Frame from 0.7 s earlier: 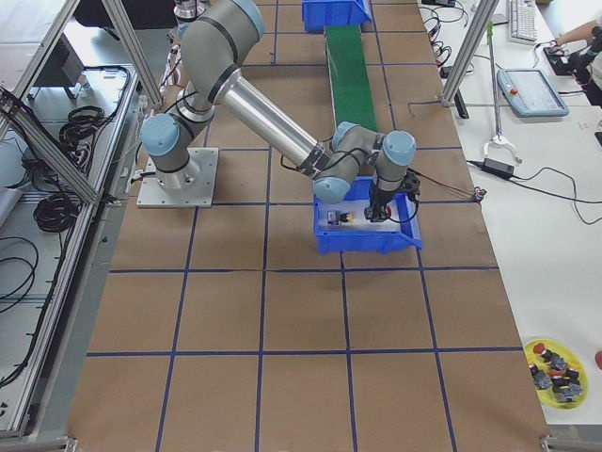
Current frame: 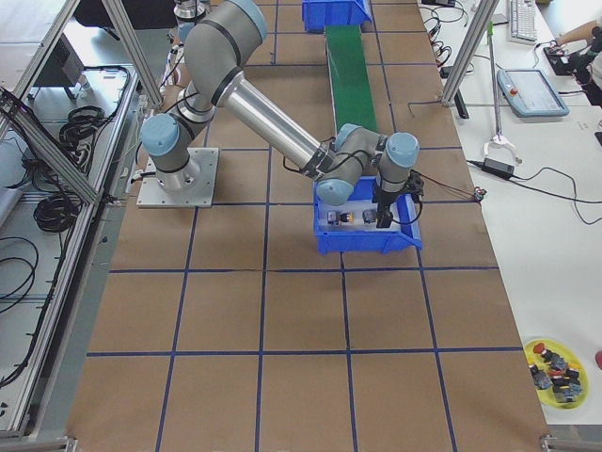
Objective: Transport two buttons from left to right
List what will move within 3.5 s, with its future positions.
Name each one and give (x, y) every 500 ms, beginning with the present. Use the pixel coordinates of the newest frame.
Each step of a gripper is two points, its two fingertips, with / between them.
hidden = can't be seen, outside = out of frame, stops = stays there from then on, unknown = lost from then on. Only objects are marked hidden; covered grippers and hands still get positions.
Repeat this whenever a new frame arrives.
robot's right gripper: (374, 206)/(378, 227) (392, 173)/(398, 196) (384, 90)/(387, 109) (362, 62)/(363, 80) (359, 60)/(360, 78) (346, 54)/(346, 72) (329, 53)/(329, 70) (328, 54)/(328, 71)

